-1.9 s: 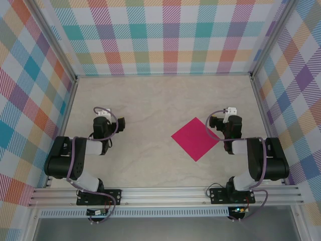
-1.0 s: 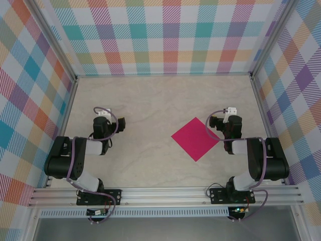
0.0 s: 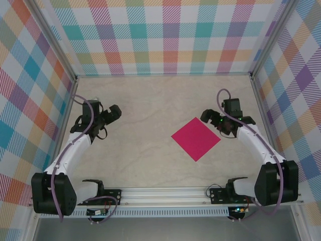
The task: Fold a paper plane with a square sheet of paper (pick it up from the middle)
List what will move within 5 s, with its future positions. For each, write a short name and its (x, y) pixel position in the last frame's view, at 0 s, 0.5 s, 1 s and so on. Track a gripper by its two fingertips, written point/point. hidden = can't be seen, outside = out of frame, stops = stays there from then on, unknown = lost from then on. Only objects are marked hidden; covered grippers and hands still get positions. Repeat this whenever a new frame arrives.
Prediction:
red square sheet of paper: (196, 139) (196, 139) (196, 139) (192, 140) (185, 149) (185, 149) (185, 149) (185, 149) (186, 149) (187, 150) (162, 132)
robot's left gripper: (102, 119)/(116, 110) (106, 126)/(121, 117) (108, 128)/(122, 120) (109, 129)/(123, 121) (108, 128)/(123, 119) (110, 131)/(125, 122) (111, 132)/(126, 123) (111, 132)/(126, 124) (111, 132)/(126, 124) (111, 132)/(126, 124) (122, 134)/(133, 126)
robot's right gripper: (204, 117)/(219, 126) (183, 117)/(198, 126) (179, 118)/(194, 126) (170, 121)/(185, 129) (162, 138)/(180, 138) (177, 142)/(194, 148) (175, 144)/(192, 149) (175, 145)/(192, 151) (176, 146)/(192, 151) (180, 147)/(191, 150) (164, 131)/(165, 132)

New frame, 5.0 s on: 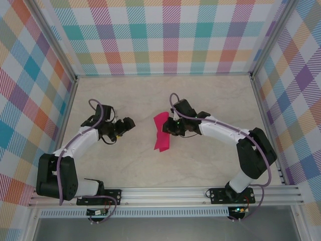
red square sheet of paper: (162, 132) (160, 134) (158, 136) (157, 136) (156, 135) (158, 133) (151, 135) (150, 136) stops
robot's left gripper: (122, 134)/(133, 126) (131, 137)/(141, 130) (142, 140)/(149, 135) (152, 141)/(157, 137) (156, 138)/(156, 138) (161, 133)/(161, 133) (152, 139)/(152, 139) (149, 140)/(149, 140) (146, 141)/(146, 141) (142, 142)/(146, 140) (129, 136)/(135, 133)
robot's right gripper: (163, 131)/(165, 132) (158, 137)/(165, 138) (161, 136)/(169, 138) (160, 134)/(169, 137) (163, 132)/(171, 134) (169, 127)/(177, 130) (161, 130)/(172, 133) (154, 131)/(164, 135) (150, 133)/(159, 135) (151, 135)/(158, 137) (152, 136)/(159, 137)

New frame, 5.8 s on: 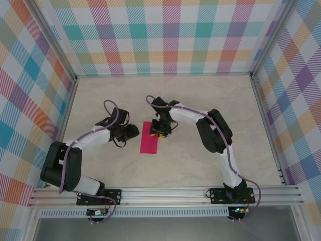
robot's left gripper: (130, 136)/(136, 133) (131, 136)/(137, 133) (133, 136)/(138, 133) (135, 135)/(140, 133) (144, 137)/(144, 137) stops
robot's right gripper: (153, 137)/(159, 138) (153, 137)/(159, 138) (154, 136)/(159, 138) (154, 137)/(159, 138) (154, 137)/(159, 138) (154, 137)/(159, 138) (153, 134)/(160, 136) (152, 127)/(155, 128) (148, 133)/(150, 134) (152, 138)/(153, 138) (159, 140)/(160, 140)

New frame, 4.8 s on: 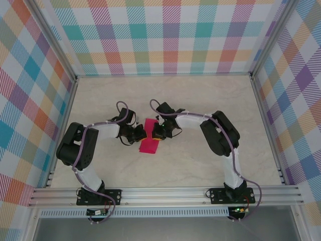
robot's right gripper: (154, 139)/(155, 139) (160, 138)/(161, 138) (152, 133)/(152, 133) (162, 133)/(163, 134) (151, 127)/(152, 127) (157, 130)/(158, 130) (155, 126)/(155, 126) (155, 126)/(155, 127) (162, 121)/(163, 122) (162, 123)/(162, 123) (154, 141)/(154, 142)

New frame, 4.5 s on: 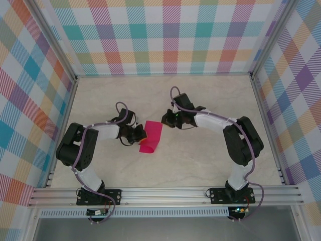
red square sheet of paper: (151, 137) (151, 137) (151, 137) (151, 137) (151, 137) (151, 137) (151, 137) (151, 137) (152, 137) (156, 138) (160, 139)
robot's left gripper: (145, 140)/(145, 140) (145, 140)/(145, 140) (145, 140)/(145, 140) (145, 140)/(145, 140) (145, 140)/(145, 140) (145, 140)/(145, 140) (145, 139)/(145, 139) (145, 139)/(145, 139) (142, 139)/(143, 139) (130, 140)/(135, 138) (129, 142)/(137, 138)
robot's right gripper: (162, 123)/(163, 123) (154, 141)/(154, 141) (159, 149)/(160, 149) (148, 138)/(149, 138) (151, 151)/(151, 151) (157, 154)/(158, 154) (151, 135)/(151, 135) (156, 146)/(157, 146) (153, 129)/(154, 129) (148, 126)/(149, 126) (162, 127)/(163, 127)

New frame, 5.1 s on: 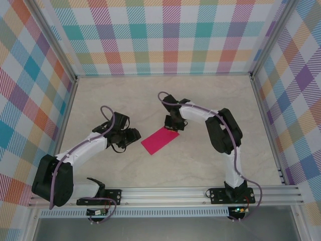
red square sheet of paper: (160, 139) (171, 143) (171, 143) (170, 143) (170, 143) (170, 142) (169, 142) stops
robot's left gripper: (131, 142)/(138, 138) (154, 147)/(156, 146) (166, 149)/(166, 149) (169, 148)/(169, 148) (168, 150)/(168, 150) (167, 151)/(167, 151) (166, 151)/(166, 151) (163, 149)/(163, 149) (163, 149)/(163, 149) (158, 149)/(158, 149) (147, 149)/(147, 149)
robot's right gripper: (171, 130)/(172, 130) (181, 136)/(182, 136) (174, 143)/(174, 144) (172, 148)/(172, 148) (172, 148)/(172, 148) (177, 147)/(177, 147) (197, 144)/(197, 144) (176, 142)/(176, 142) (173, 145)/(173, 145) stops

